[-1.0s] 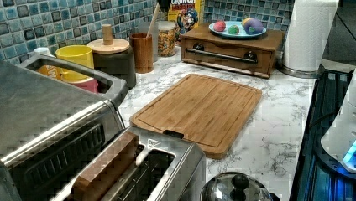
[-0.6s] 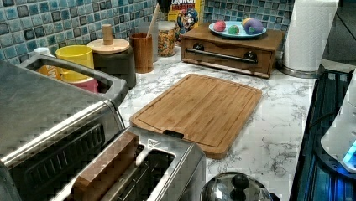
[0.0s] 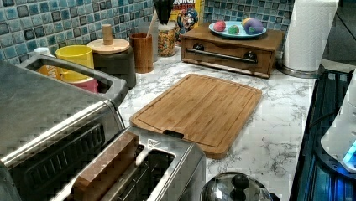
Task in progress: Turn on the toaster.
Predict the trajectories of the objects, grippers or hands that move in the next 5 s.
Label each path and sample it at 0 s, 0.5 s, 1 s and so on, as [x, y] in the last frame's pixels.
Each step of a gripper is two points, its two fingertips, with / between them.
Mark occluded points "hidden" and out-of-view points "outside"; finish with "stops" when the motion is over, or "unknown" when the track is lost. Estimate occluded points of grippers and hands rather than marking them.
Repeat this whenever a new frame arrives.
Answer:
brown wooden block: [106, 168] [106, 168] [106, 168] [106, 168] [106, 168] [106, 168] [106, 168] [106, 172] [107, 177] [107, 181] [106, 184]
black robot gripper: [163, 24]/[165, 23] [169, 62]/[172, 59] [187, 97]/[191, 95] [196, 102]/[199, 100] [181, 101]/[183, 99] [179, 108]/[181, 106] [176, 114]/[178, 112] [176, 143]/[178, 140] [172, 152]/[174, 150] [170, 159]/[173, 157] [169, 164]/[171, 162]

